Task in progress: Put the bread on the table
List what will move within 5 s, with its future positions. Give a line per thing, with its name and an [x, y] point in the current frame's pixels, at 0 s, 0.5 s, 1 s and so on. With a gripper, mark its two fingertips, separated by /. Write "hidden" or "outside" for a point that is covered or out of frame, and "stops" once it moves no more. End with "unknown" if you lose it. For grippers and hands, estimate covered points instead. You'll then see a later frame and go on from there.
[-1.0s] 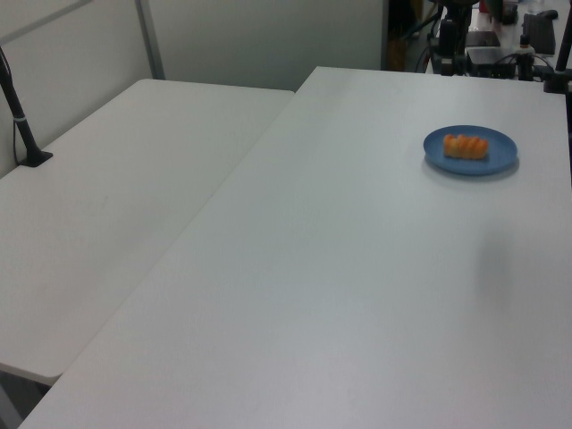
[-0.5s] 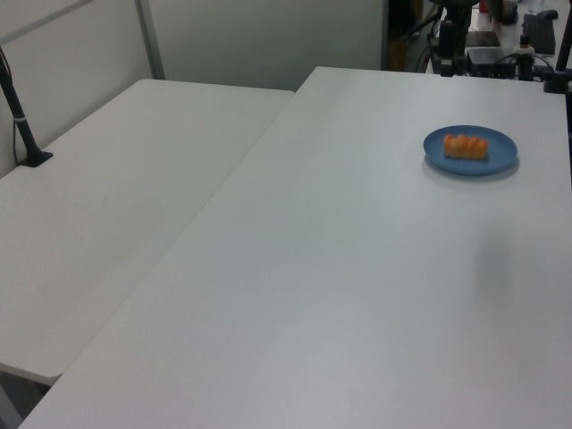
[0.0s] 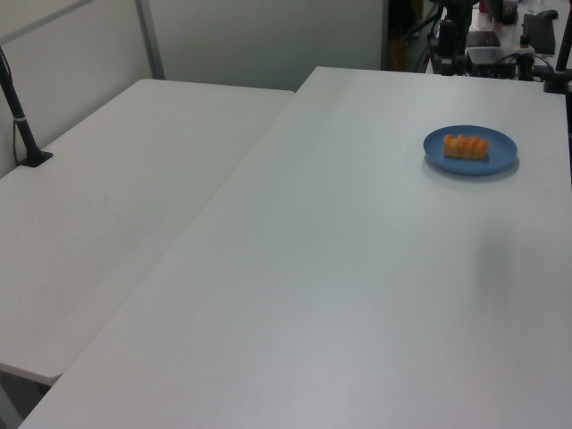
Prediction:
golden bread roll: [466, 147] [466, 147] [466, 147] [466, 147] [466, 147] [466, 147] [466, 147] [466, 147] [466, 144] [466, 129] [457, 89]
gripper: [458, 55]/[447, 75] [468, 41]/[458, 60] [488, 25]/[478, 40] [481, 36]/[472, 52] [473, 82]/[465, 99] [475, 117]/[468, 135] [470, 128]/[464, 147] [470, 139]/[465, 154] [468, 144]/[465, 153] [469, 134]/[466, 142] [463, 89]/[460, 97]

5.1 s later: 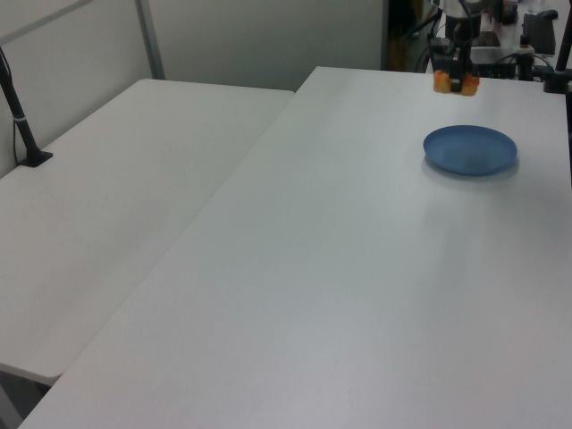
golden bread roll: [456, 83] [423, 79] [385, 103] [368, 124] [367, 132] [364, 137] stops
gripper: [460, 85]/[457, 92] [427, 79]/[423, 85] [385, 104]/[379, 111] [372, 125]/[366, 133] [373, 128]/[365, 140] [376, 123]/[364, 141] [370, 103]/[357, 121] [385, 72]/[371, 90] [411, 58]/[396, 76] [437, 53]/[425, 72] [452, 59]/[443, 77]

